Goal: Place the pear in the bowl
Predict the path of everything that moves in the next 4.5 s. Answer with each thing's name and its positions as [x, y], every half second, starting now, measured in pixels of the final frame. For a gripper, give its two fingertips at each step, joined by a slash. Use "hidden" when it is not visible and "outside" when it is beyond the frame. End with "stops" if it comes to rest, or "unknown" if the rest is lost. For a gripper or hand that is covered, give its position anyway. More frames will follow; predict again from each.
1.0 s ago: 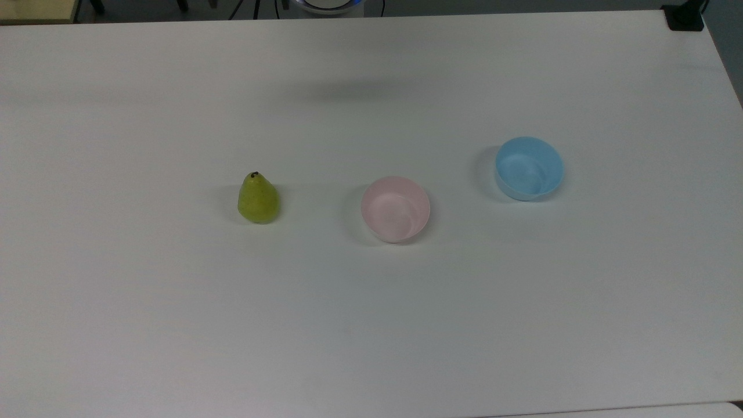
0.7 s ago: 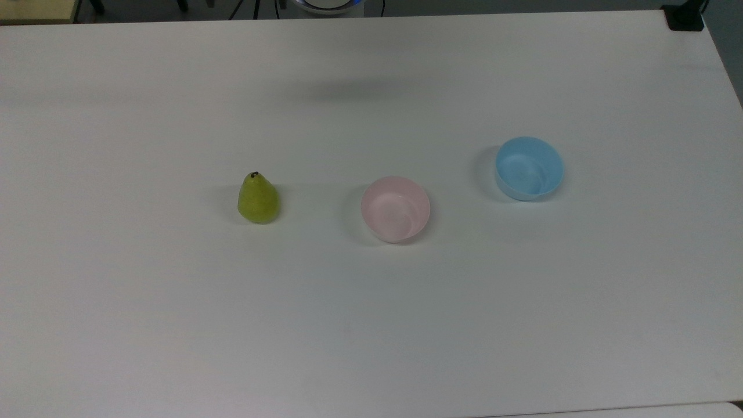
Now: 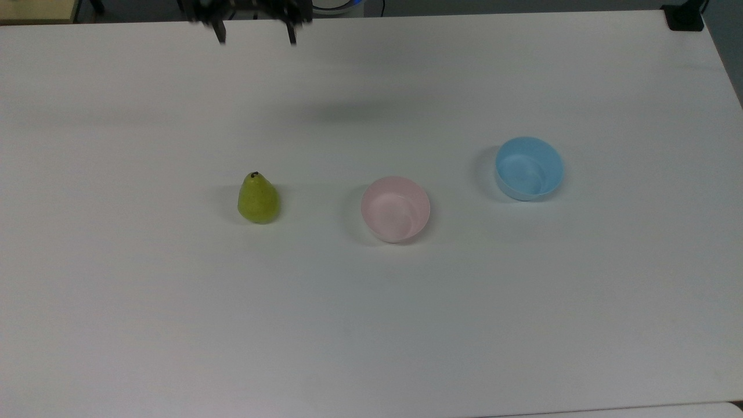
green pear: [259, 200] [259, 200] [259, 200] [259, 200] [256, 195] [334, 189] [404, 196] [389, 214] stops
gripper: [227, 42]/[290, 42] [239, 157]/[297, 157] [227, 188]/[281, 189] [233, 198]/[278, 196] [237, 194]/[271, 193] [321, 186]/[357, 185] [389, 194]/[422, 194] [373, 196]/[424, 196] [302, 107]/[363, 114] [225, 48]/[288, 56]

